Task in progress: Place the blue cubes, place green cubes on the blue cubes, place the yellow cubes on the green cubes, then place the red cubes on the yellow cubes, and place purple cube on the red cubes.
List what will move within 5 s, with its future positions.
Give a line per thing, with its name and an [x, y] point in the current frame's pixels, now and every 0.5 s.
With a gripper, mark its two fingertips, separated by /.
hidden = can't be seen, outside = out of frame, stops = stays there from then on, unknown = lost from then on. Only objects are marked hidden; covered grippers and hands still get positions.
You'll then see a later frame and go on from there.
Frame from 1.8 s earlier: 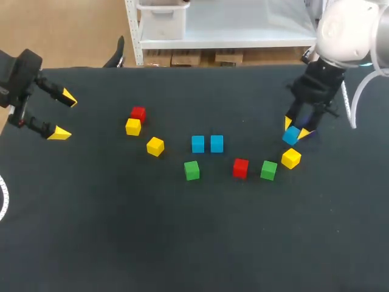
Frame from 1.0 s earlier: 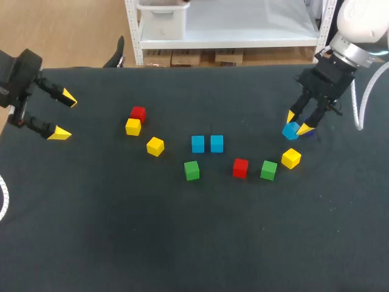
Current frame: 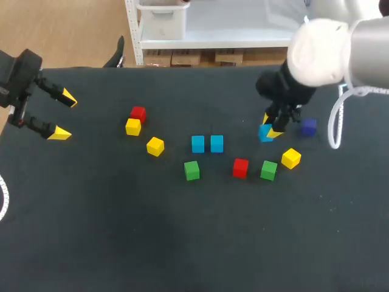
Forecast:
blue cube: [266, 133] [249, 139] [240, 139] [238, 140] [236, 142] stops
robot's right gripper: [269, 136]/[266, 128] [252, 143]/[250, 134] [242, 142]/[242, 133] [237, 143]/[237, 135] [237, 147]/[237, 139] stops

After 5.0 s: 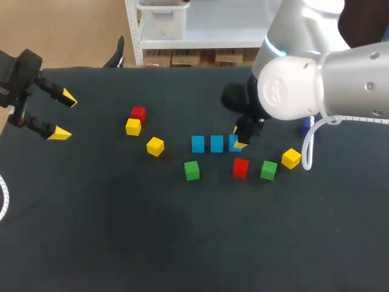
robot's right gripper: [238, 146]/[237, 138] [237, 146]/[236, 138] [238, 146]/[237, 138] [237, 146]/[236, 138] [238, 147]/[237, 137] [240, 147]/[238, 127] [256, 146]/[254, 121] [268, 168]/[268, 142] [270, 182]/[273, 154] [271, 189]/[276, 160] [274, 185]/[278, 163]

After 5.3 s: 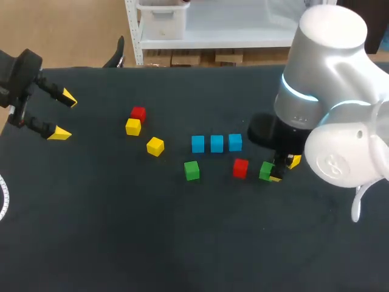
green cube: [267, 172] [263, 164] [250, 151] [237, 138] [231, 133] [229, 134] stops
robot's right gripper: [275, 179]/[277, 169] [271, 170]/[272, 161] [264, 139]/[262, 130] [245, 136]/[242, 127] [240, 137]/[237, 129] [238, 139]/[235, 130] stops

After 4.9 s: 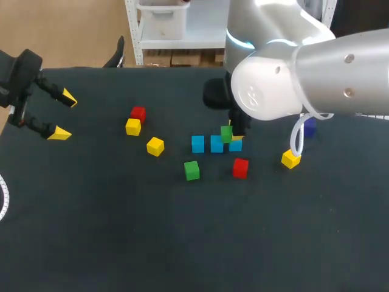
robot's left gripper: [74, 104]/[68, 134] [74, 104]/[68, 134] [74, 104]/[68, 134] [74, 104]/[68, 134] [74, 104]/[68, 134] [74, 104]/[68, 134] [74, 104]/[68, 134] [74, 104]/[68, 134] [74, 104]/[68, 134] [74, 104]/[68, 134] [89, 104]/[84, 135]
robot's right gripper: [236, 139]/[234, 130] [235, 139]/[233, 130] [235, 139]/[233, 130] [235, 139]/[233, 130] [236, 142]/[233, 127] [247, 141]/[244, 117] [279, 144]/[273, 118] [312, 150]/[303, 124] [337, 146]/[329, 119] stops

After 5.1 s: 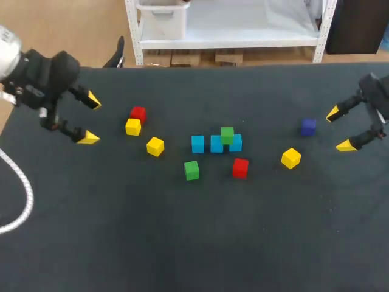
green cube: [192, 170] [192, 170] [192, 170] [192, 170] [192, 170] [192, 170] [192, 170] [192, 167] [191, 151] [194, 138] [202, 134]
robot's left gripper: [96, 107]/[94, 138] [126, 127]/[133, 158] [154, 145]/[159, 175] [165, 154]/[170, 183] [176, 155]/[179, 184] [184, 155]/[186, 185] [187, 158]/[189, 179] [187, 161]/[189, 171] [185, 142]/[185, 153] [191, 130]/[189, 140] [199, 126]/[197, 135]

